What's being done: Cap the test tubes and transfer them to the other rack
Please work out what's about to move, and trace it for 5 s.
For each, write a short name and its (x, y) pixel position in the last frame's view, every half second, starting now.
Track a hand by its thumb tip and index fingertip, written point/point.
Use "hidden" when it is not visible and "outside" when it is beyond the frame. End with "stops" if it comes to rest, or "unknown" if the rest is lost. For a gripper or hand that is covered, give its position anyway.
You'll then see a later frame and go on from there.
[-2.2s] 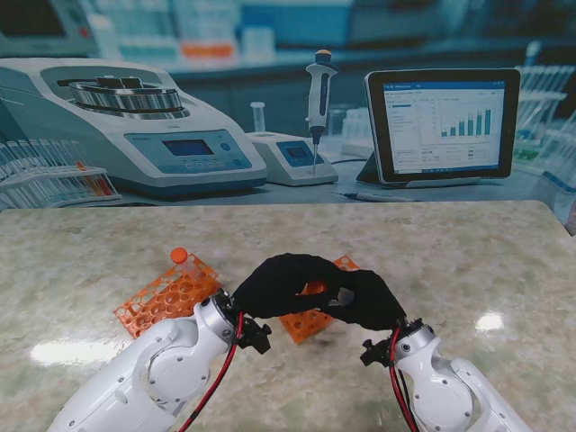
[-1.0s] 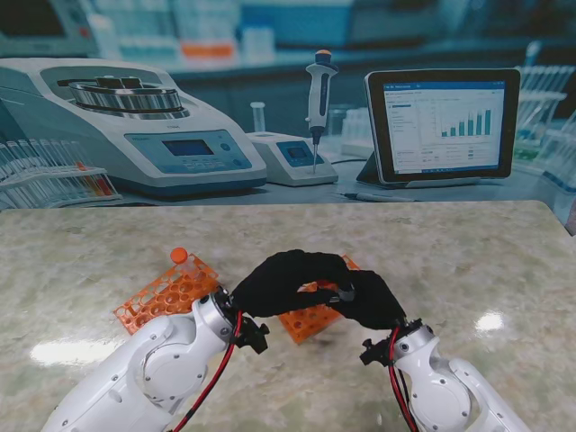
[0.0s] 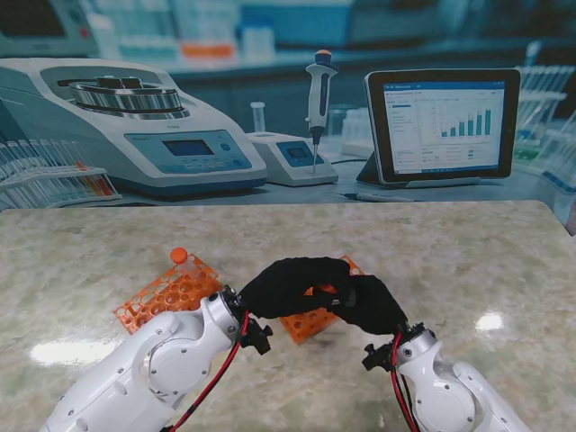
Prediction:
clear test tube with orange cap: (340, 295) (340, 297) (337, 298) (331, 298) (324, 298) (308, 297) (288, 297) (264, 293) (243, 288) (231, 289) (222, 288)
left black-gloved robot hand: (337, 301)/(346, 296) (335, 304)/(345, 298) (329, 305)/(341, 301) (322, 304)/(334, 302) (316, 304)/(327, 302) (302, 301)/(312, 299) (283, 298)/(293, 295) (262, 295)/(271, 291) (244, 294)/(253, 290) (230, 293)/(238, 288) (221, 292)/(229, 287)
right black-gloved robot hand: (326, 306)/(328, 282) (323, 309)/(328, 282) (316, 312)/(323, 281) (311, 312)/(316, 276) (309, 313)/(310, 272) (313, 310)/(311, 271) (317, 304)/(312, 273) (314, 298)/(306, 275) (301, 280)/(293, 263) (296, 270)/(289, 255) (294, 266)/(288, 252)

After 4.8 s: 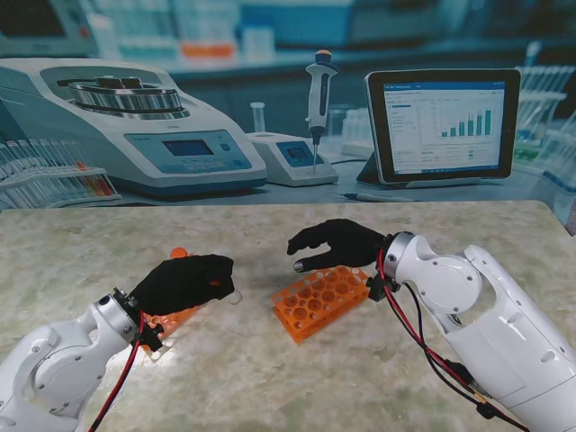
clear test tube with orange cap: (224, 288) (218, 287) (210, 287) (195, 289) (174, 293) (160, 294) (152, 299) (149, 302) stops
left black-gloved robot hand: (223, 292)/(231, 287) (217, 292)/(226, 287) (209, 292)/(217, 287) (194, 292)/(203, 288) (174, 296)/(182, 292) (161, 298)/(169, 294) (153, 303)/(162, 298) (151, 306)/(159, 301) stops
right black-gloved robot hand: (295, 266)/(288, 252) (293, 265)/(287, 253) (292, 265)/(286, 255) (293, 268)/(287, 259) (294, 270)/(289, 261) (294, 271)/(290, 263) (296, 271)/(291, 263) (299, 270)/(294, 262) stops

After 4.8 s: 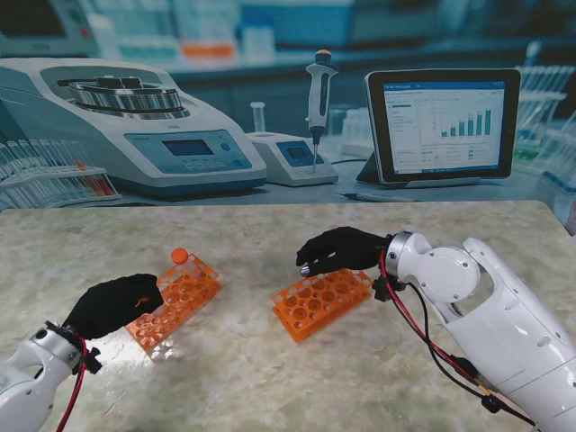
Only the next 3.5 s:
left black-gloved robot hand: (152, 307)/(160, 301) (154, 309)/(164, 303) (155, 311)/(167, 305) (159, 312)/(170, 302) (169, 307)/(178, 289) (199, 291)/(207, 270) (245, 278)/(252, 254) (262, 278)/(269, 254)
right black-gloved robot hand: (301, 271)/(297, 264) (303, 271)/(299, 264) (305, 271)/(301, 264) (307, 272)/(302, 265) (310, 274)/(305, 266) (321, 280)/(316, 267) (339, 290)/(333, 272) (349, 302)/(346, 282)

